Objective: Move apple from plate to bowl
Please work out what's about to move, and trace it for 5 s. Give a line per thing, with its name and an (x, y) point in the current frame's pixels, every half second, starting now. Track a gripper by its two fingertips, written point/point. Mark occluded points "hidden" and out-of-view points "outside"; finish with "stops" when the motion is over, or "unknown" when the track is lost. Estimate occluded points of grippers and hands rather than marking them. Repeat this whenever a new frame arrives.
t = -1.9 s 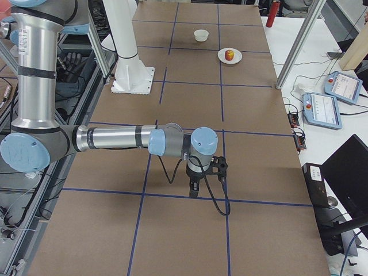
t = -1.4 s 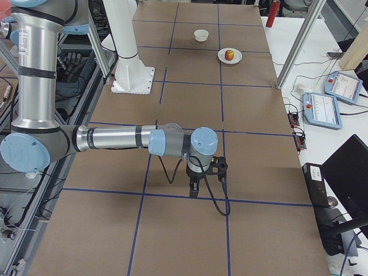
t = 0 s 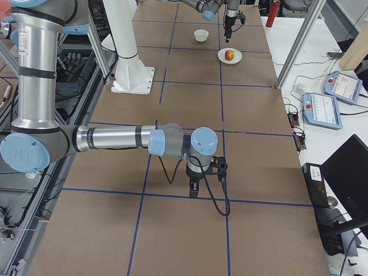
red-yellow apple: (229, 55) (229, 55) (229, 55) (229, 55) (223, 48) (215, 37) (207, 27) (203, 28) (200, 31) stops
robot's left gripper: (224, 39)/(225, 45) (228, 48)/(230, 54) (227, 53)/(228, 59) (226, 55)/(228, 61) (229, 54)/(230, 58) (222, 40)/(223, 44) (206, 28)/(206, 32) (199, 30)/(199, 33) (198, 33)/(198, 37) stops

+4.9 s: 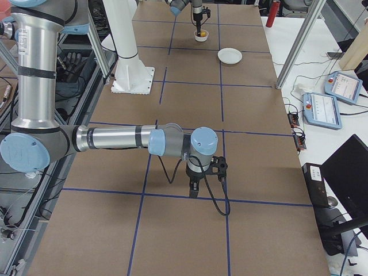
robot's left gripper: (198, 34)/(198, 39) (200, 30)/(199, 35) (205, 17)/(203, 22) (211, 3)/(208, 8) outside outside stops

